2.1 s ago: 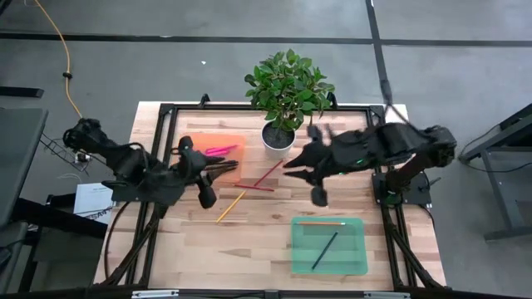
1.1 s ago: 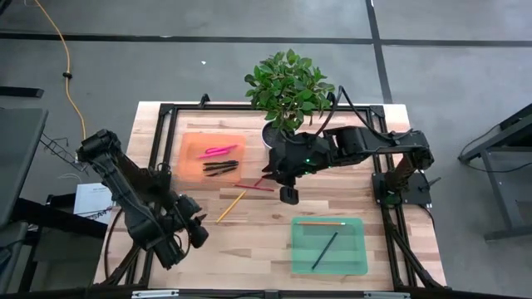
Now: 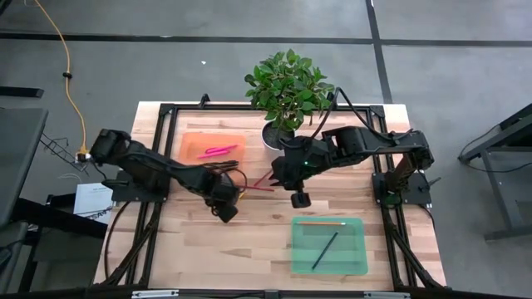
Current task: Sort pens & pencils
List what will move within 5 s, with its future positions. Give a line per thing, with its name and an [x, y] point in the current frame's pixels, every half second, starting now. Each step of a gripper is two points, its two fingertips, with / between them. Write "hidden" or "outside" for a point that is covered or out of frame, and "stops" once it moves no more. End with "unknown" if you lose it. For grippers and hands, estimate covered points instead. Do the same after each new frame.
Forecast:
robot's left gripper: [219, 204]/[223, 208] [226, 204]/[229, 209] [227, 203]/[230, 208] [224, 203]/[228, 208] [226, 206]/[229, 211] [228, 203]/[231, 208] [228, 204]/[232, 209] [228, 206]/[231, 211] [228, 207]/[232, 211] stops

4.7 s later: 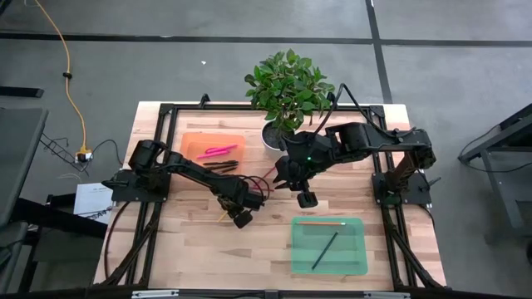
yellow pencil: [232, 206] [233, 204] [236, 202] [243, 195] [257, 182] [263, 166] [265, 150] [265, 154] stops
robot's left gripper: [230, 206]/[233, 210] [232, 208]/[232, 209] [234, 205]/[234, 206] [241, 199]/[241, 199] [257, 187]/[257, 187] [263, 171]/[263, 171] [266, 154]/[266, 154] [265, 160]/[265, 160] stops
robot's right gripper: [276, 189]/[274, 184] [276, 189]/[274, 184] [278, 185]/[277, 180] [289, 170]/[287, 165] [296, 160]/[295, 155] [300, 156]/[299, 150] [290, 156]/[289, 150] [277, 153]/[276, 147] [266, 157]/[264, 147] [264, 152]/[263, 142] [261, 156]/[259, 146]

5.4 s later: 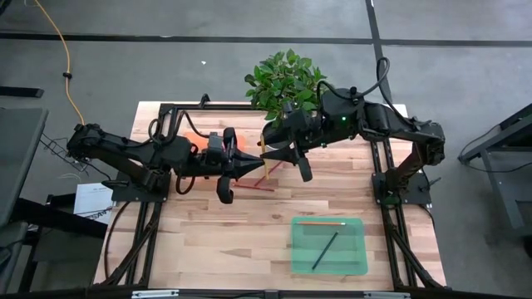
yellow pencil: [264, 156] [265, 156] [267, 157] [277, 162] [293, 181] [302, 209] hidden [327, 252] hidden hidden hidden
robot's left gripper: [265, 161]/[265, 161] [265, 161]/[265, 161] [265, 162]/[265, 162] [264, 167]/[264, 167] [259, 176]/[259, 176] [250, 193]/[250, 193] [243, 207]/[243, 207] [240, 214]/[240, 214] stops
robot's right gripper: [260, 156]/[258, 146] [259, 151]/[259, 147] [260, 150]/[259, 149] [271, 147]/[271, 146] [286, 179]/[286, 178] [293, 206]/[293, 205] [300, 231]/[300, 231] [311, 245]/[311, 244] [318, 251]/[318, 250] [322, 240]/[322, 239] [321, 239]/[321, 239]

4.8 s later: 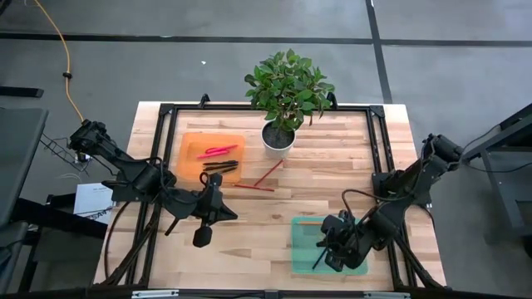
robot's left gripper: [238, 218]/[238, 218] [238, 216]/[238, 216] [236, 215]/[236, 215] [243, 206]/[243, 206] [247, 188]/[247, 188] [249, 190]/[249, 190] [249, 186]/[249, 186] [252, 191]/[252, 191] [255, 187]/[254, 193] [260, 186]/[259, 191] [267, 184]/[266, 189]
robot's right gripper: [322, 243]/[322, 243] [320, 237]/[320, 236] [318, 238]/[320, 235] [289, 229]/[290, 225] [279, 195]/[281, 191] [294, 171]/[295, 167] [309, 161]/[311, 157] stops

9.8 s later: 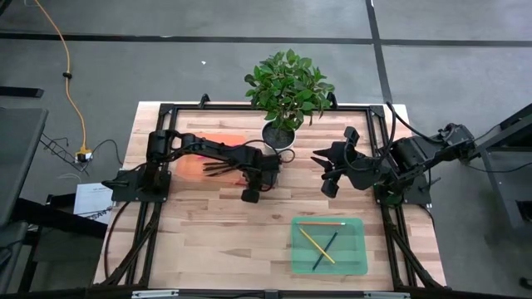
red pencil: [254, 186] [254, 185] [256, 190] [260, 191] [264, 187] [269, 177] [275, 167] [280, 159] stops
robot's left gripper: [259, 186]/[258, 189] [259, 187]/[258, 189] [261, 190]/[261, 190] [267, 193]/[267, 193] [272, 189]/[272, 189] [277, 172]/[277, 172] [283, 161]/[283, 161] [283, 154]/[283, 154] stops
robot's right gripper: [311, 157]/[313, 153] [311, 157]/[312, 153] [311, 156]/[313, 152] [310, 156]/[312, 152] [311, 158]/[313, 154] [304, 170]/[304, 166] [300, 171]/[301, 167] [294, 163]/[296, 155] [288, 158]/[289, 149] [286, 155]/[286, 146] [283, 156]/[283, 147]

